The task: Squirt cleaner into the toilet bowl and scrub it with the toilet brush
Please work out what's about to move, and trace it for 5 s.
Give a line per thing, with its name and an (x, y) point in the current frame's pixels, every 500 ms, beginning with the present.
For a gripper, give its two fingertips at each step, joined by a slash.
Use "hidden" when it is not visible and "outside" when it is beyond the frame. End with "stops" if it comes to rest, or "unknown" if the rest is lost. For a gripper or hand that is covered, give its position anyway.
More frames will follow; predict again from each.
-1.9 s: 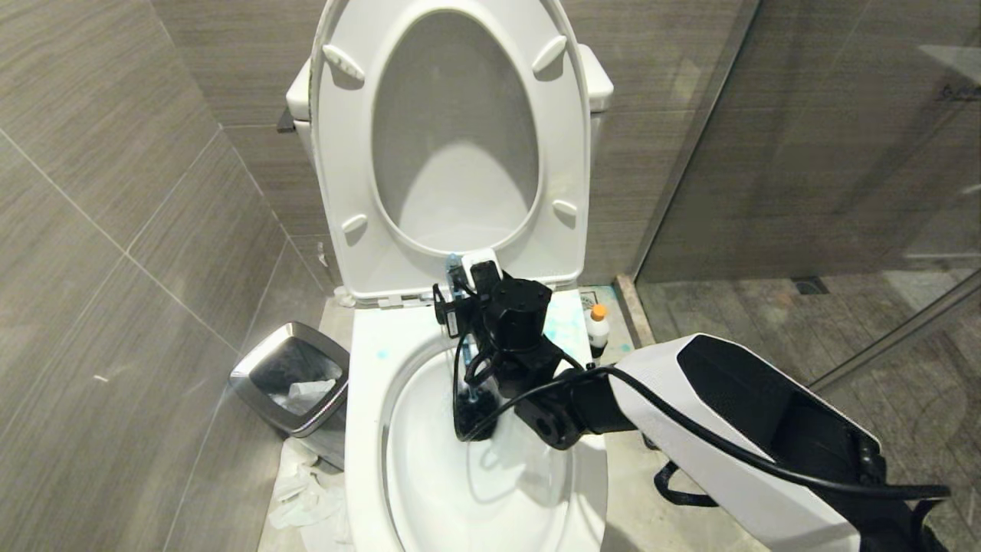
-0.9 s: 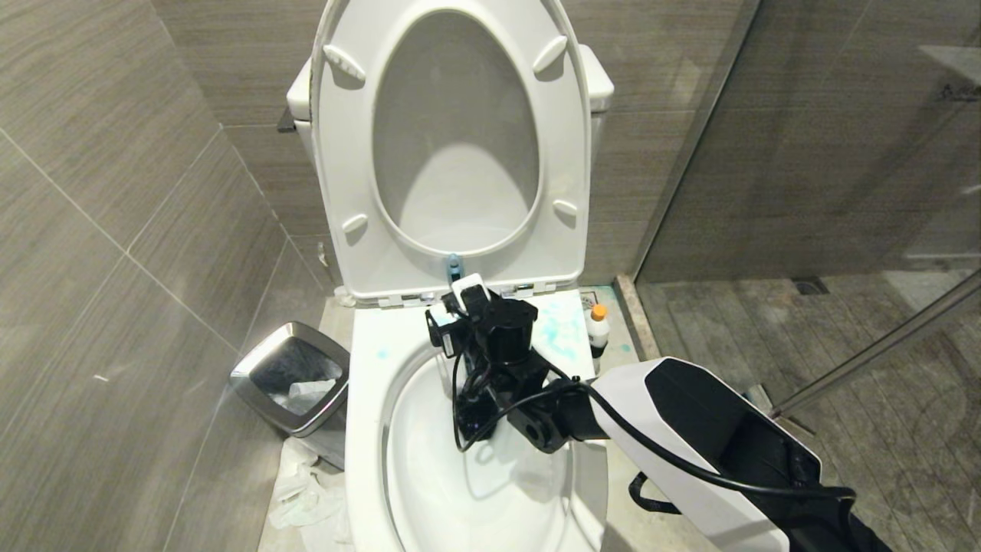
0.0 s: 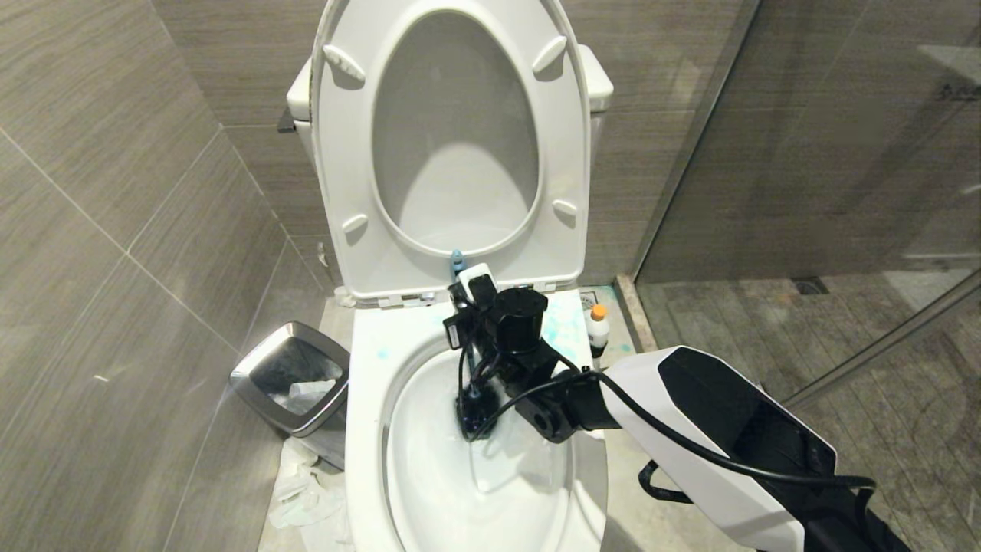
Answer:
blue toilet brush with black bristles: (469, 353) (478, 357) (507, 319) (499, 309) (487, 302) (461, 312) (435, 343) (412, 387) (407, 426) (439, 446) (481, 452)
robot's right gripper: (463, 290)/(471, 287) (474, 314)/(483, 310) (498, 270)/(508, 265) (493, 255)/(504, 249) (476, 256)/(487, 251) (449, 262)/(459, 257) (398, 291)/(408, 285) (371, 338)/(383, 331) (387, 386)/(399, 377) (429, 400)/(442, 391) (475, 418)/(488, 409)

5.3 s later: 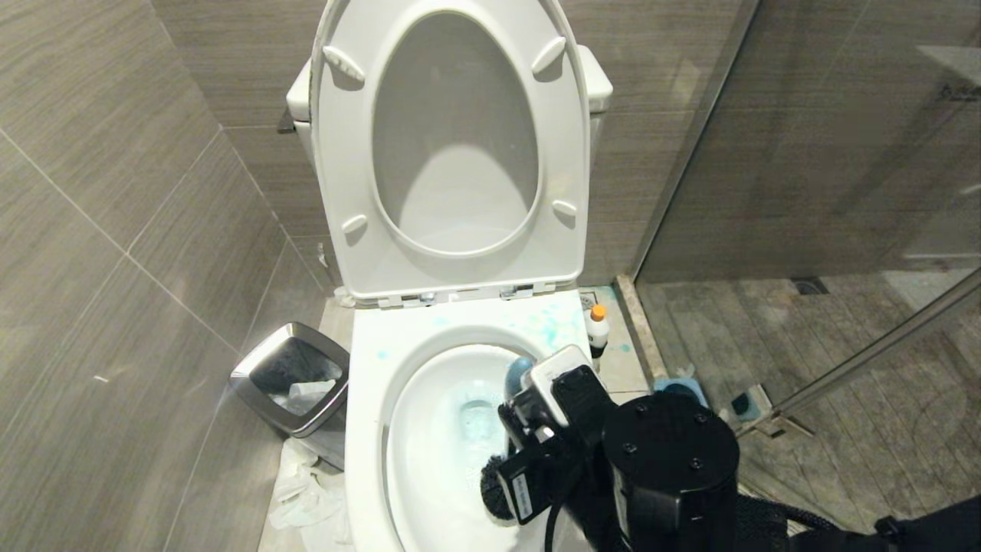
blue toilet brush with black bristles: (512, 446) (549, 386) (530, 349) (501, 325) (455, 336) (415, 375) (420, 426) (450, 477) (517, 479) (549, 434) (546, 376)
robot's right gripper: (508, 404)/(521, 397) (555, 348)/(567, 344) (546, 301)/(557, 299) (498, 284)/(509, 281) (445, 291)/(456, 287) (394, 332)/(406, 327) (378, 401)/(391, 393) (439, 437)/(452, 428) (513, 458)/(526, 449) (564, 400)/(577, 394) (554, 344)/(566, 339)

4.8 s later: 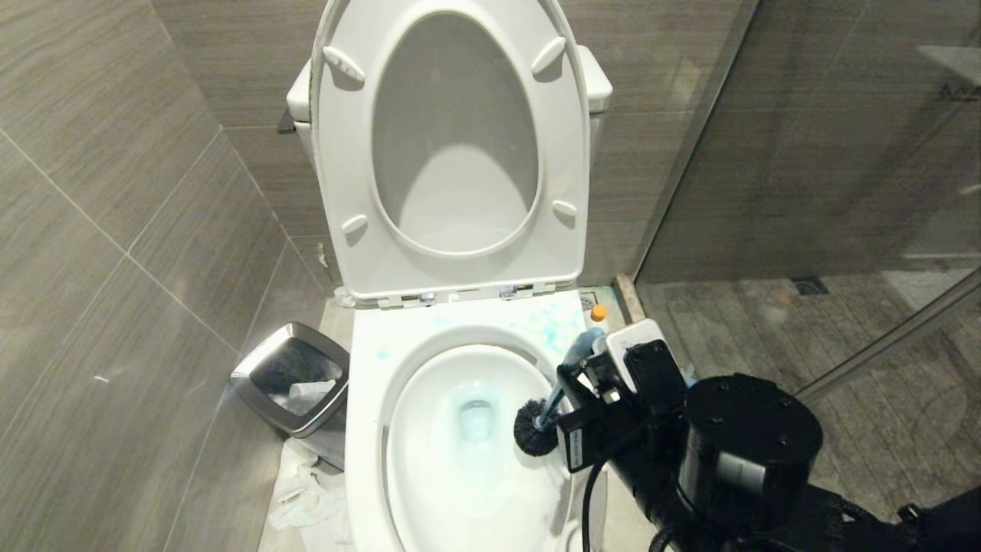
blue toilet brush with black bristles: (558, 396) (525, 355) (489, 360) (475, 384) (474, 385) (472, 386) (474, 393) (465, 403) (439, 382) (448, 361) (480, 335)
robot's right gripper: (567, 367)/(580, 362) (520, 317)/(532, 313) (484, 325)/(495, 321) (471, 343)/(481, 339) (468, 327)/(479, 323) (467, 345)/(477, 341) (472, 363)/(482, 358) (458, 368)/(470, 363) (429, 348)/(440, 343) (440, 324)/(450, 320) (478, 291)/(488, 287)

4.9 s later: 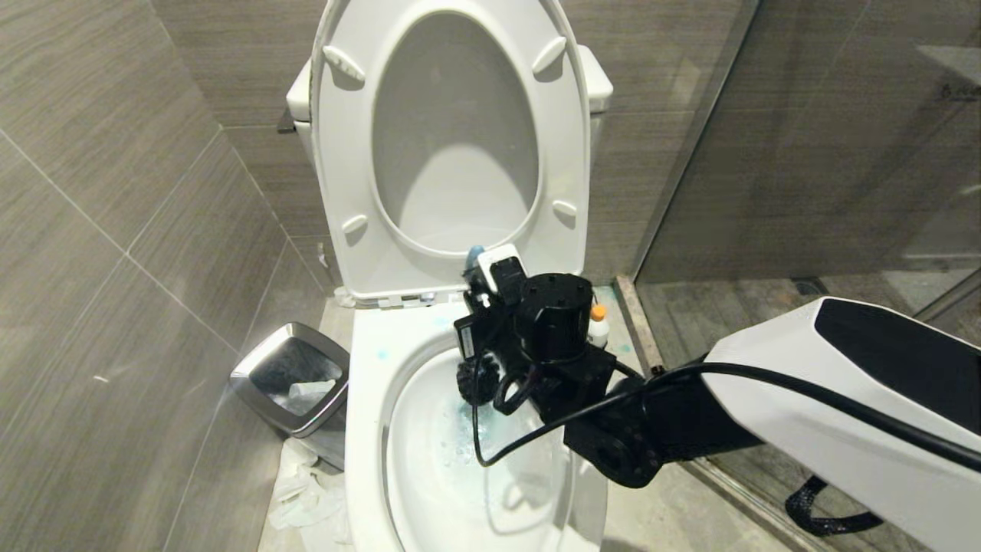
blue toilet brush with black bristles: (478, 331) (491, 363) (504, 394) (515, 425) (492, 450) (464, 466) (429, 439) (442, 375) (469, 342) (502, 356) (515, 411)
robot's right gripper: (472, 292)/(482, 288) (511, 301)/(522, 297) (524, 343)/(535, 337) (514, 391)/(526, 383) (493, 438)/(505, 427) (454, 436)/(466, 425) (417, 406)/(429, 397) (429, 337)/(440, 331) (458, 300)/(469, 295) (497, 317)/(507, 312) (520, 381)/(531, 373)

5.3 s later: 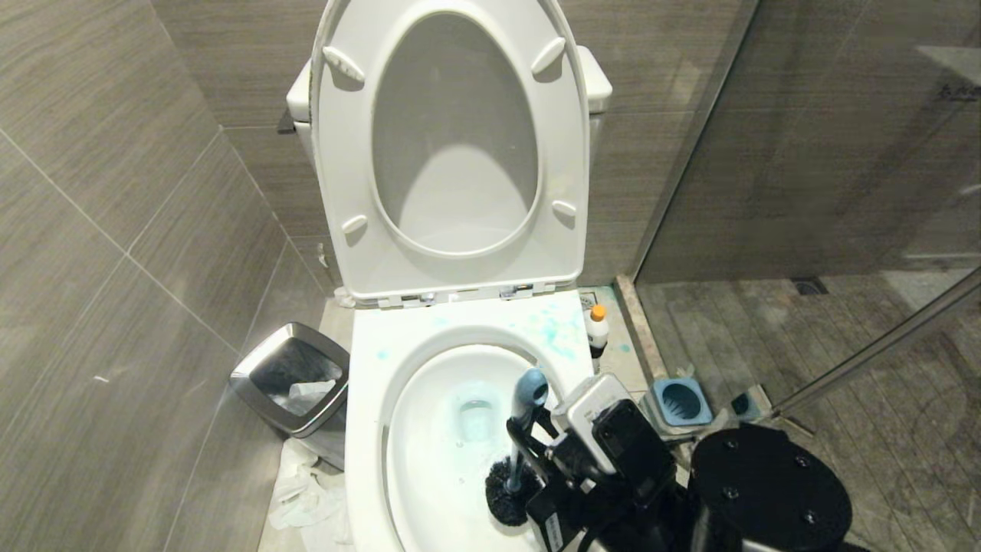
blue toilet brush with black bristles: (520, 452) (483, 478) (444, 444) (438, 394) (454, 386) (471, 378) (476, 370) (485, 342) (504, 298) (550, 269) (596, 241)
robot's right gripper: (516, 420)/(528, 410) (481, 457)/(494, 445) (414, 420)/(428, 410) (440, 334)/(452, 329) (469, 300)/(479, 296) (467, 334)/(477, 330) (465, 326)/(475, 321) (484, 298)/(497, 292) (492, 275)/(506, 269) (495, 255)/(510, 249) (583, 193)/(597, 188)

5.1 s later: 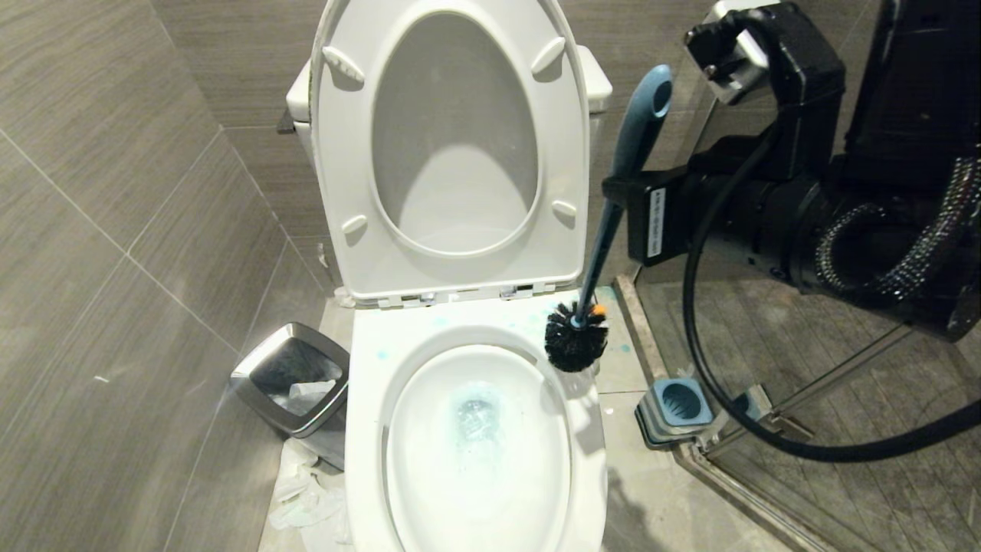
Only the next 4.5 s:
blue toilet brush with black bristles: (609, 233) (691, 235) (738, 259) (732, 292) (726, 317) (727, 339) (721, 349) (713, 356) (709, 365) (712, 373)
robot's right gripper: (614, 181)/(629, 177) (718, 168)/(733, 165) (756, 208)/(769, 205) (749, 250)/(761, 249) (741, 281)/(752, 280) (743, 304)/(754, 303) (741, 310)/(751, 310) (725, 324)/(734, 323) (718, 345)/(727, 344) (712, 359)/(733, 357)

